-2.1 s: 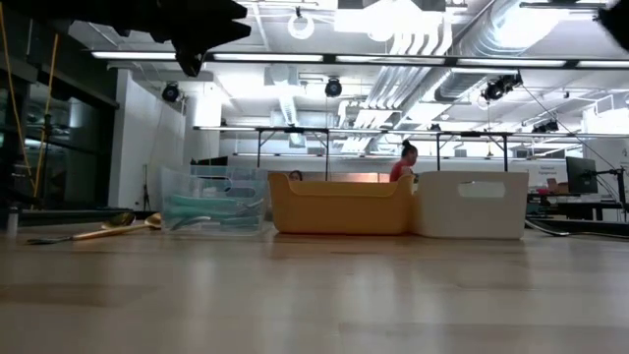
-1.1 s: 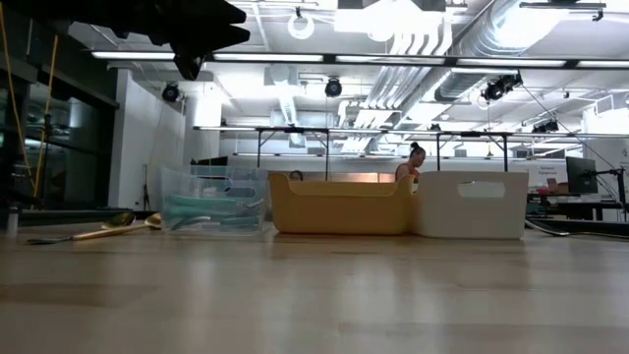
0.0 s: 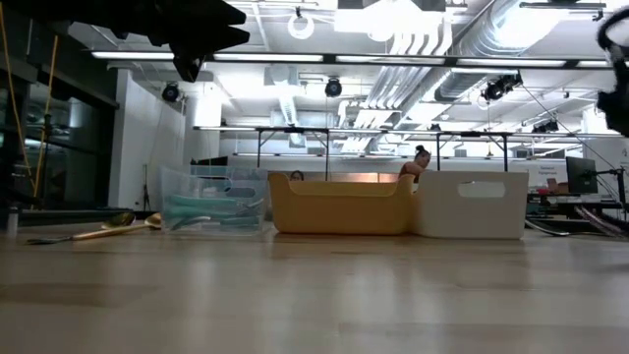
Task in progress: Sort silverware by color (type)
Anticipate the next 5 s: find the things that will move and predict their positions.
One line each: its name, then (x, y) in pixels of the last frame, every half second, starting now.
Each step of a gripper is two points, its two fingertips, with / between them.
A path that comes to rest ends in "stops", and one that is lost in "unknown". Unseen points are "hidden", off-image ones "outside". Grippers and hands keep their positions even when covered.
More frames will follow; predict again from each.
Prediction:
shiny purple-tinted spoon with dark handle: (625, 233) (550, 184) (413, 92) (344, 38) (336, 47) (403, 92) (429, 143) (430, 147) stops
robot's left gripper: (249, 36)/(246, 20) (249, 36)/(246, 20) (251, 27)/(248, 13) (254, 6)/outside (261, 14)/(259, 1) stops
robot's right gripper: outside (554, 193)/(554, 193) (404, 90)/(404, 90) outside (322, 33)/(322, 33) (400, 93)/(400, 93) (425, 145)/(425, 145) stops

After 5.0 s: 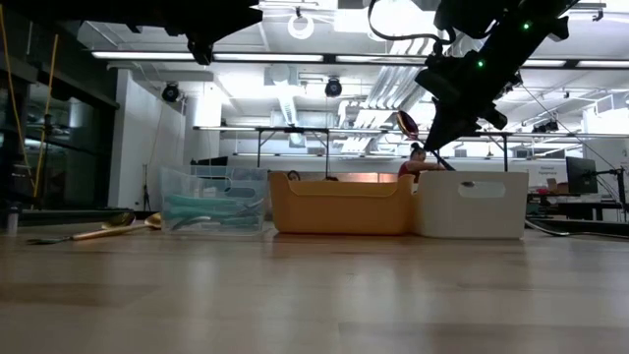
shiny purple-tinted spoon with dark handle: (430, 148) (430, 148) (430, 148) (430, 148) (430, 148) (430, 148) (430, 148) (430, 148) (435, 174) (447, 197) hidden
robot's right gripper: (426, 149)/(426, 149) (426, 149)/(426, 149) (426, 149)/(426, 149) (426, 149)/(426, 149) (426, 149)/(426, 149) (426, 149)/(426, 149) (426, 149)/(426, 149) (426, 149)/(426, 149) (436, 178)/(436, 178) (442, 194)/(444, 194) (435, 178)/(444, 178)

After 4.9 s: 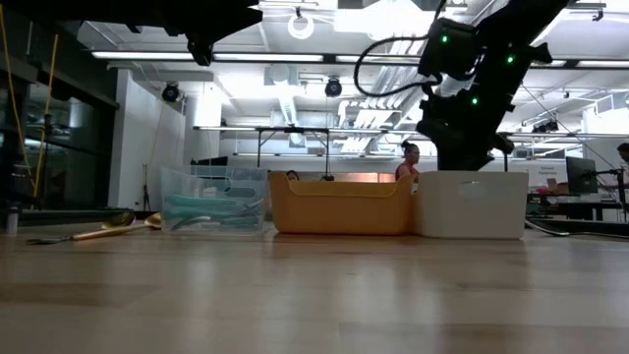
robot's left gripper: (263, 14)/(260, 0) (263, 14)/(260, 0) (260, 24)/(258, 13) (217, 27)/(213, 16) (205, 22)/(200, 11) (205, 22)/(200, 11) (205, 23)/(200, 10) (166, 131)/(168, 116) (118, 206)/(128, 198) (103, 225)/(115, 221) (95, 239)/(107, 238)
robot's right gripper: (438, 189)/(446, 189) (405, 85)/(412, 93) (328, 28)/(334, 38) stops

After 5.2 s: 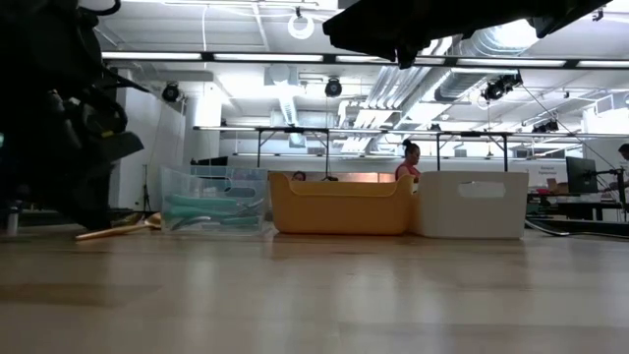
gold spoon with green handle: (86, 226) (59, 205) (121, 87) (246, 63) (250, 57) (250, 50) (261, 48) (279, 50) (298, 53) (303, 53) (329, 65)
robot's left gripper: (90, 240)/(94, 239) (72, 210)/(72, 210) (160, 87)/(160, 87) (272, 49)/(272, 49) (266, 37)/(266, 37) (266, 31)/(266, 31) (266, 6)/(266, 6) (298, 16)/(298, 16) (316, 17)/(316, 16) (317, 23)/(317, 21) (263, 22)/(263, 19)
robot's right gripper: (326, 30)/(330, 40) (326, 30)/(330, 40) (326, 31)/(330, 41) (327, 39)/(331, 47) (323, 40)/(326, 49) (323, 40)/(326, 51) (296, 36)/(299, 52) (291, 44)/(293, 61) (291, 50)/(293, 64) (292, 57)/(292, 59) (319, 73)/(319, 74)

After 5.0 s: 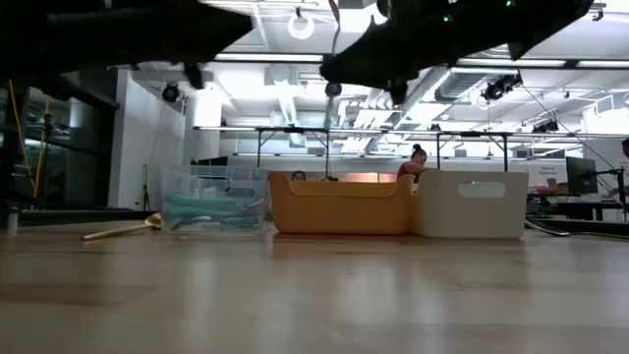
gold spoon with green handle: (331, 66) (367, 85) (430, 59) (429, 60) (427, 62) (434, 88) (444, 145) (450, 189) hidden hidden hidden
robot's left gripper: (256, 23)/(256, 21) (216, 21)/(215, 19) (219, 17)/(218, 15) (229, 26)/(228, 24) (229, 28)/(229, 26) (229, 29)/(229, 27) (230, 31)/(229, 28) stops
robot's right gripper: (322, 74)/(322, 75) (359, 95)/(359, 95) (417, 70)/(417, 71) (415, 71)/(415, 72) (415, 73)/(416, 74) (421, 84)/(422, 84) (440, 164)/(441, 164) (464, 209)/(465, 209) (460, 209)/(464, 207) (418, 117)/(423, 121) (378, 13)/(376, 25)

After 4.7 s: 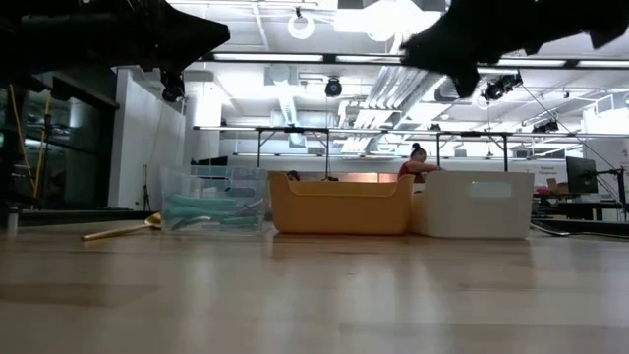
robot's left gripper: (230, 34)/(229, 31) (230, 35)/(230, 33) (230, 35)/(230, 33) (230, 36)/(230, 34) (230, 36)/(230, 34) (230, 37)/(230, 34) (230, 36)/(230, 34) (230, 40)/(230, 37) (236, 4)/outside outside outside
robot's right gripper: (399, 51)/(398, 63) (359, 27)/(358, 36) (350, 27)/(350, 35) (350, 24)/(350, 33) (350, 25)/(350, 33) (350, 28)/(350, 36) (351, 29)/(351, 38) (351, 29)/(351, 38) (351, 29)/(351, 38) (351, 36)/(351, 43) (352, 41)/(352, 49)

